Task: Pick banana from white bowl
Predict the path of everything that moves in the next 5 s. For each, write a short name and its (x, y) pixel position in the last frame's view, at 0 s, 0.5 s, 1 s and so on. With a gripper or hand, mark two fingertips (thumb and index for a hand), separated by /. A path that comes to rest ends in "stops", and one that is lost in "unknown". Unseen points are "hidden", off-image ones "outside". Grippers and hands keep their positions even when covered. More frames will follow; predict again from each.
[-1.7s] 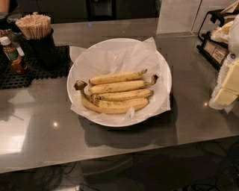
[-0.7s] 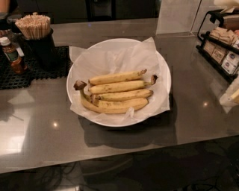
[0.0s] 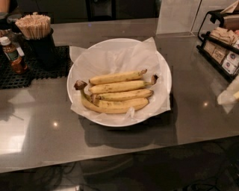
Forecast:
robot gripper: (228, 0)/(220, 101) (216, 0)/(208, 105) (204, 0)/(196, 109) (118, 23)/(132, 125) (84, 39)/(105, 129) (84, 47)/(102, 123) (99, 50)/(110, 119) (115, 51)/(118, 120) (131, 51)/(128, 119) (129, 52)/(126, 117) (133, 54)/(129, 112)
human hand on the left: outside outside outside outside outside outside outside outside outside (29, 10)/(24, 13) (32, 15)/(27, 16)
human hand on the right: outside outside outside outside outside outside outside (143, 3)/(145, 6) (151, 1)/(149, 3) (143, 1)/(140, 4) (134, 1)/(132, 4)

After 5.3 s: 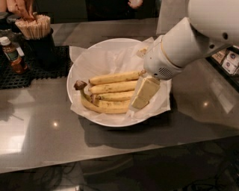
yellow banana: (118, 78) (118, 78) (118, 78) (118, 78) (118, 78) (118, 78) (118, 78) (118, 78) (118, 78) (121, 81) (124, 82)
robot gripper: (137, 54)/(133, 110) (138, 53)/(133, 107) (139, 53)/(134, 104) (146, 46)/(138, 97) (145, 47)/(138, 98) (137, 54)/(133, 106) (133, 58)/(128, 106) (134, 62)/(129, 100) (133, 69)/(130, 88) (135, 73)/(134, 82) (137, 75)/(137, 81)

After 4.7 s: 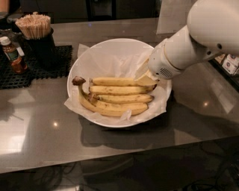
yellow banana: (122, 82) (125, 82) (127, 83) (133, 83) (137, 83) stops
robot gripper: (136, 75)/(135, 81) (138, 75)/(137, 81) (140, 73)/(140, 78) (143, 65)/(143, 70) (146, 55)/(146, 61) (147, 50)/(147, 56) (146, 50)/(145, 56) (146, 47)/(145, 64) (145, 49)/(145, 75) (144, 56)/(144, 77) (143, 59)/(144, 79)

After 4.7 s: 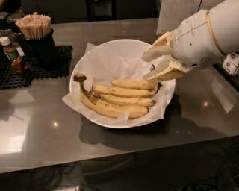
robot gripper: (143, 58)/(144, 78) (143, 59)/(144, 80) (142, 60)/(143, 81) (142, 60)/(143, 82) (141, 67)/(142, 87) (139, 76)/(140, 91) (138, 82)/(138, 87) (138, 82)/(138, 87) (140, 70)/(140, 75) (143, 58)/(143, 62) (144, 59)/(143, 65)

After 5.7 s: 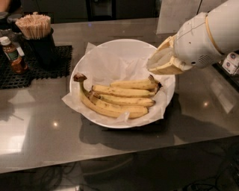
robot gripper: (148, 63)/(147, 68) (147, 63)/(147, 68) (148, 63)/(147, 68) (147, 59)/(147, 75) (146, 48)/(147, 92) (145, 50)/(145, 92) (144, 54)/(144, 92) (139, 60)/(139, 95) (135, 67)/(135, 97) (132, 73)/(131, 99) (133, 76)/(133, 91)

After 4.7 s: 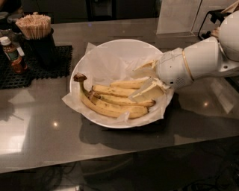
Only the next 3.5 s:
yellow banana: (134, 85) (134, 84) (139, 84) (146, 85) (165, 81) (185, 80) (197, 79) (204, 77)
white bowl: (122, 84) (122, 84) (125, 84) (127, 84) stops
white paper liner: (120, 88) (120, 88) (123, 88) (125, 88) stops
robot gripper: (131, 74)/(130, 98) (135, 76)/(135, 87) (142, 76)/(142, 81) (152, 70)/(152, 76) (165, 58)/(165, 62) (174, 45)/(174, 51) (181, 31)/(181, 39) (185, 17)/(186, 26)

